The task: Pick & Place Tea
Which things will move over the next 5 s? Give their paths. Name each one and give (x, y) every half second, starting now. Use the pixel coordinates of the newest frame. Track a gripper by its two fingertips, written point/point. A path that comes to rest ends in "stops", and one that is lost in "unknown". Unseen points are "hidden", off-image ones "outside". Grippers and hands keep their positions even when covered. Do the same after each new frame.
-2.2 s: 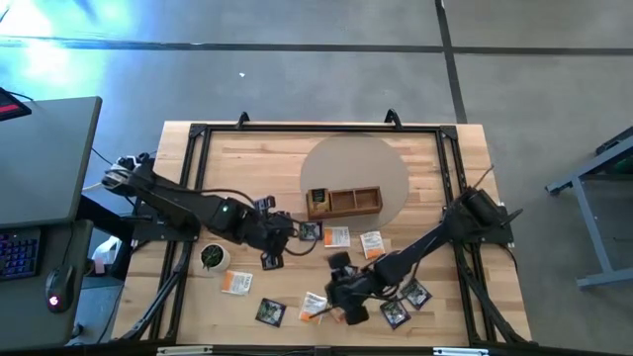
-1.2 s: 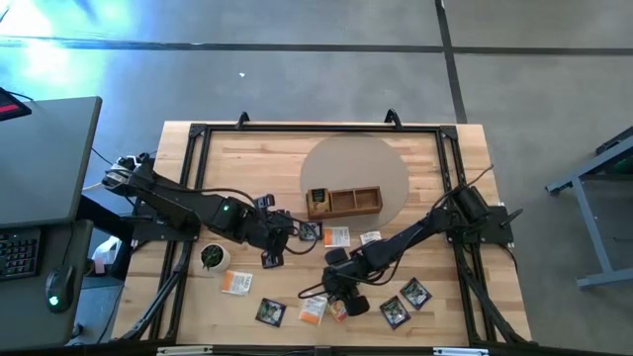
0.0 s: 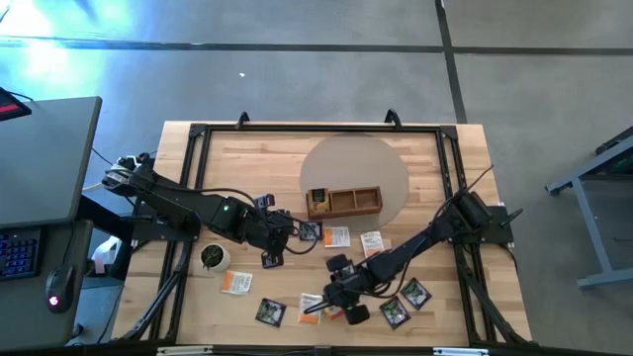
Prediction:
yellow tea packet: (334, 309) (333, 307) (333, 307) (335, 304) (334, 296) hidden hidden (319, 207) stops
white and orange tea packet: (311, 309) (310, 309) (310, 309) (312, 306) (316, 295) (318, 289) stops
robot's left gripper: (286, 226)/(288, 237) (286, 226)/(288, 237) (286, 226)/(288, 237) (286, 226)/(288, 237) (286, 223)/(288, 234) (282, 219)/(285, 230) (279, 216)/(282, 226) (278, 214)/(280, 225) (275, 214)/(278, 224) (267, 214)/(269, 225) (267, 224)/(269, 234)
robot's right gripper: (336, 298)/(333, 289) (335, 295)/(332, 285) (337, 298)/(334, 289) (335, 294)/(335, 293) (340, 260)/(340, 260) (331, 192)/(331, 192) (324, 194)/(324, 194) (321, 200)/(322, 197) (323, 204)/(324, 196) (336, 218)/(338, 210) (354, 242)/(355, 235)

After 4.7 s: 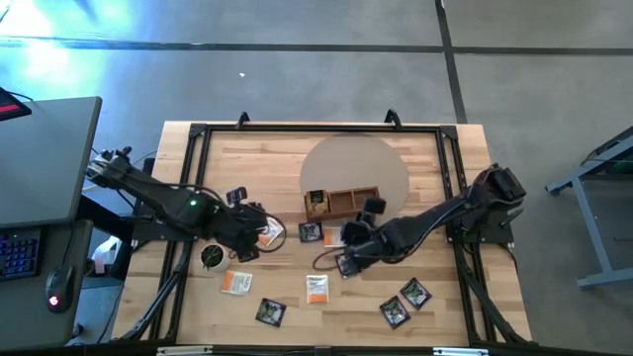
robot's left gripper: (262, 217)/(265, 228) (271, 233)/(272, 243) (288, 238)/(290, 247) (290, 225)/(292, 234) (288, 223)/(290, 231) (289, 227)/(294, 231) (299, 232)/(304, 236) (298, 234)/(304, 238) (300, 231)/(304, 235) (303, 234)/(304, 234) (329, 212)/(329, 212)
robot's right gripper: (349, 226)/(352, 219) (347, 256)/(349, 248) (340, 251)/(341, 245) (334, 242)/(335, 237) (322, 227)/(324, 222) (321, 231)/(323, 227) (321, 233)/(322, 228) (322, 234)/(324, 229) (314, 242)/(315, 240) (321, 242)/(321, 242) (364, 235)/(364, 235)

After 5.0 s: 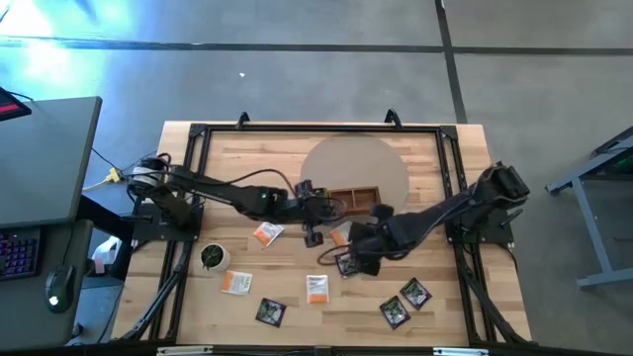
robot's left gripper: (329, 212)/(329, 212) (335, 188)/(335, 188) (341, 188)/(341, 188) (336, 185)/(337, 190) (338, 184)/(340, 196) (348, 225)/(347, 237) (344, 255)/(340, 266) (346, 248)/(343, 260) (345, 244)/(341, 256) (343, 244)/(340, 255) (340, 250)/(337, 261)
robot's right gripper: (364, 235)/(364, 235) (397, 243)/(397, 243) (399, 241)/(399, 241) (391, 240)/(391, 240) (388, 239)/(388, 239) (387, 238)/(387, 238) (384, 236)/(385, 235) (365, 261)/(365, 260) (349, 277)/(349, 276) (352, 275)/(352, 275) (362, 266)/(362, 266)

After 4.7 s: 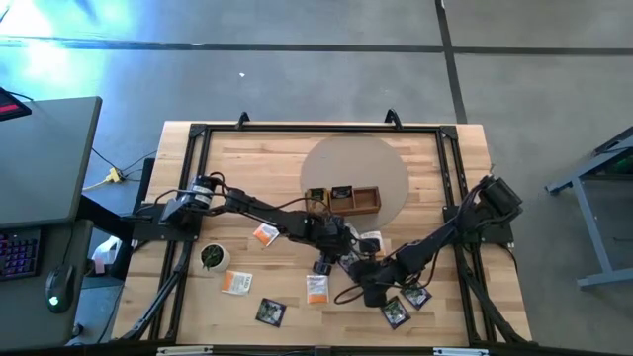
white and orange tea packet: (344, 234) hidden hidden hidden hidden (336, 241) (332, 240) stops
robot's left gripper: (342, 247)/(339, 258) (339, 254)/(336, 266) (342, 252)/(340, 264) (353, 242)/(351, 255) (358, 236)/(356, 248) (357, 238)/(355, 249) (350, 238)/(348, 250) (351, 238)/(349, 250) (352, 242)/(351, 253) (352, 242)/(350, 253) (349, 248)/(348, 249)
robot's right gripper: (356, 271)/(356, 271) (365, 259)/(365, 259) (366, 258)/(366, 258) (371, 266)/(371, 266) (371, 264)/(371, 264) (364, 257)/(364, 257) (363, 252)/(363, 252) (361, 269)/(361, 269) (358, 275)/(358, 275) stops

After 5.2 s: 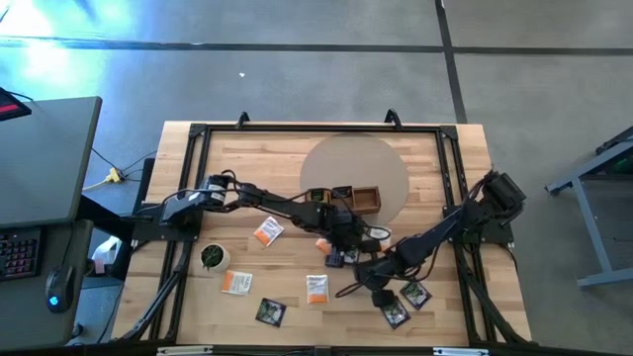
black tea packet: (352, 253) hidden hidden hidden hidden (341, 196) stops
robot's left gripper: (349, 246)/(349, 247) (348, 214)/(348, 214) (342, 185)/(342, 185) (340, 182)/(340, 183) (339, 180)/(341, 187) (325, 194)/(326, 203) (299, 186)/(301, 195) (284, 217)/(285, 227) (297, 236)/(297, 246) stops
robot's right gripper: (362, 281)/(362, 281) (381, 270)/(381, 270) (381, 272)/(381, 272) (381, 272)/(381, 271) (381, 272)/(381, 272) (378, 271)/(378, 271) (363, 275)/(363, 271) (353, 258)/(353, 252) (357, 291)/(356, 284) (385, 313)/(382, 302) (389, 304)/(386, 293)

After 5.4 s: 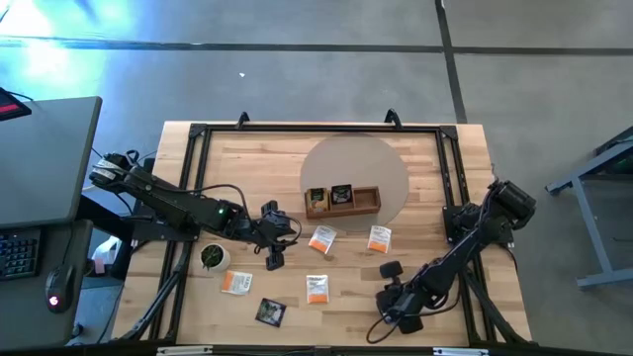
black tea packet: (393, 311) (365, 260) (341, 203) (339, 201) stops
black tea packet: hidden hidden (415, 294) (415, 294) (415, 294) (415, 294) (415, 294) hidden hidden hidden (391, 284)
robot's right gripper: (387, 299)/(387, 298) (359, 261)/(359, 260) (341, 198)/(341, 198) (336, 194)/(336, 194) (333, 199)/(334, 194) (335, 224)/(336, 216) (370, 315)/(364, 303) (417, 298)/(413, 286) (411, 290)/(407, 279) (412, 285)/(407, 275) (399, 284)/(399, 283)

